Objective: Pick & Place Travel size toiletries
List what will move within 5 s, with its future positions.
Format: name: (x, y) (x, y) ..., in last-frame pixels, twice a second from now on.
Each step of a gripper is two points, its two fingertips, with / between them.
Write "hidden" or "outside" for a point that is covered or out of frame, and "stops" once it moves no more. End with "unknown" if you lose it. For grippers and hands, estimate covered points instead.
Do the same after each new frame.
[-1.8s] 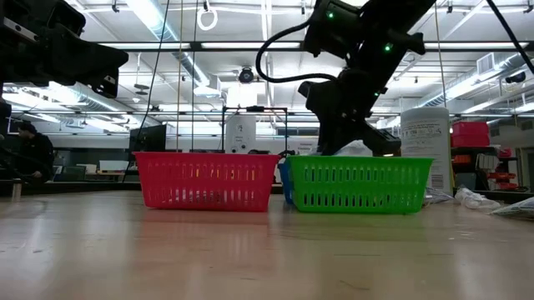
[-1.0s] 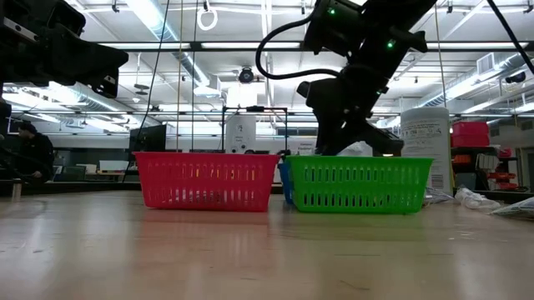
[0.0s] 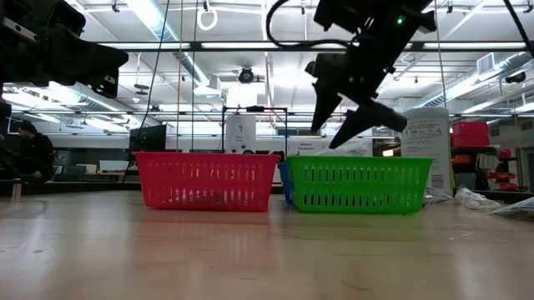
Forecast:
robot's right gripper: (330, 148)/(312, 131) (334, 116)/(321, 105) (367, 127)/(357, 124) (375, 113)/(371, 112) (382, 71)/(380, 71) (404, 77)/(402, 78) (422, 108)/(420, 108) (442, 135)/(439, 134) (472, 159)/(462, 158) (483, 160)/(457, 158) (494, 176)/(457, 172)

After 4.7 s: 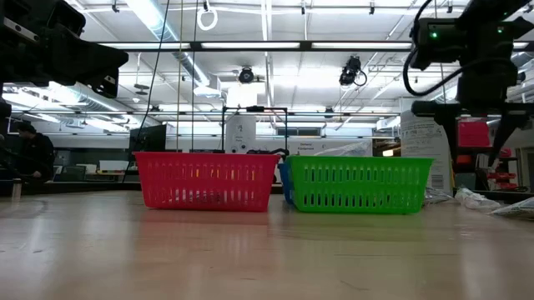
red toothbrush in clear wrapper: (476, 200) (476, 200) (476, 200) (478, 200) (479, 200) (480, 200) (483, 200) (489, 197) (490, 189) (482, 174) (462, 152)
robot's right gripper: (489, 166)/(457, 163) (494, 180)/(458, 176) (489, 193)/(453, 190) (486, 198)/(452, 196) (489, 205)/(455, 203) (484, 207)/(465, 206) (479, 207)/(472, 207) (485, 206)/(479, 206) (492, 201)/(486, 201) (471, 174)/(466, 174) (458, 156)/(453, 156)

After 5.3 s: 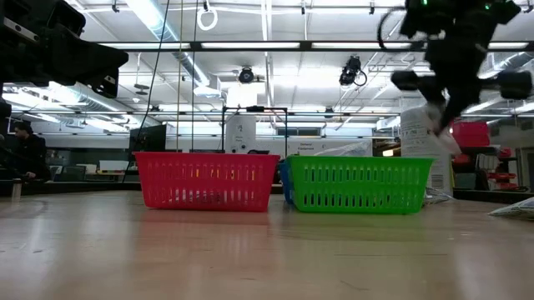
red toothbrush in clear wrapper: (441, 132) (393, 63) (386, 64) (378, 70) (368, 75) (359, 86) (350, 109) (343, 117) (341, 136) (335, 144) (333, 146)
robot's right gripper: (438, 136)/(433, 136) (391, 69)/(388, 68) (384, 66)/(382, 66) (372, 70)/(371, 71) (363, 77)/(362, 78) (356, 88)/(354, 88) (350, 113)/(348, 112) (342, 119)/(339, 118) (342, 142)/(339, 140) (334, 146)/(331, 144) (331, 145)/(328, 143)

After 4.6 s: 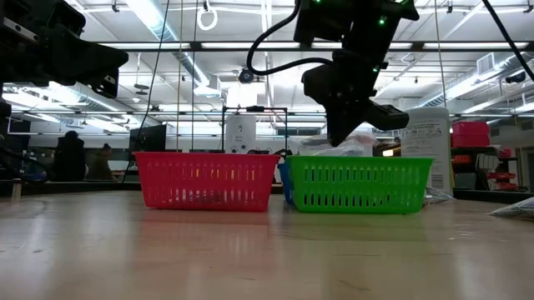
red toothbrush in clear wrapper: (334, 145) (332, 146) (331, 148) (331, 150) (333, 153) (335, 156) (335, 141) (334, 125) (327, 123) (321, 129) (320, 144)
robot's right gripper: (333, 145)/(331, 143) (331, 145)/(328, 143) (335, 150)/(327, 144) (338, 152)/(323, 141) (338, 155)/(325, 145) (335, 156)/(331, 154) (338, 152)/(337, 151) (322, 113)/(322, 113) (311, 112)/(311, 112) (306, 116)/(306, 116) (313, 137)/(313, 137)

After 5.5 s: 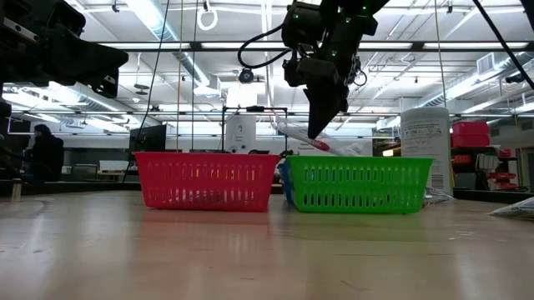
red toothbrush in clear wrapper: (319, 143) (318, 149) (319, 163) stops
robot's right gripper: (311, 136)/(311, 137) (310, 135)/(314, 138) (307, 113)/(312, 119) (303, 107)/(304, 110) (323, 113)/(323, 114) (353, 111)/(352, 112) (392, 125)/(388, 125) (417, 143)/(396, 142) (426, 171)/(397, 166) (429, 184)/(399, 178) (431, 196)/(400, 190)

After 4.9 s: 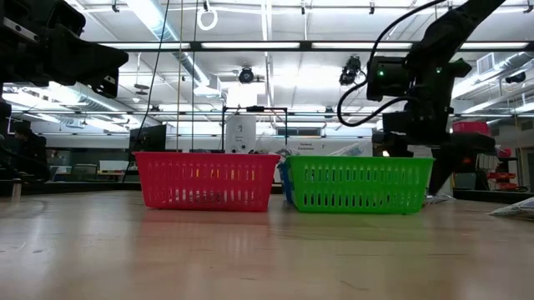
clear printed toiletry packet: (429, 197) (429, 197) (429, 197) (430, 197) (433, 196) (440, 192) (446, 184) (443, 173) (443, 163) (444, 159) (435, 144)
robot's right gripper: (431, 195)/(400, 189) (424, 195)/(400, 190) (424, 198)/(403, 194) (420, 197)/(408, 195) (421, 197)/(413, 196) (430, 194)/(422, 193) (435, 185)/(427, 184) (429, 169)/(421, 168) (427, 158)/(421, 156) (421, 149)/(415, 149) (413, 133)/(407, 135)

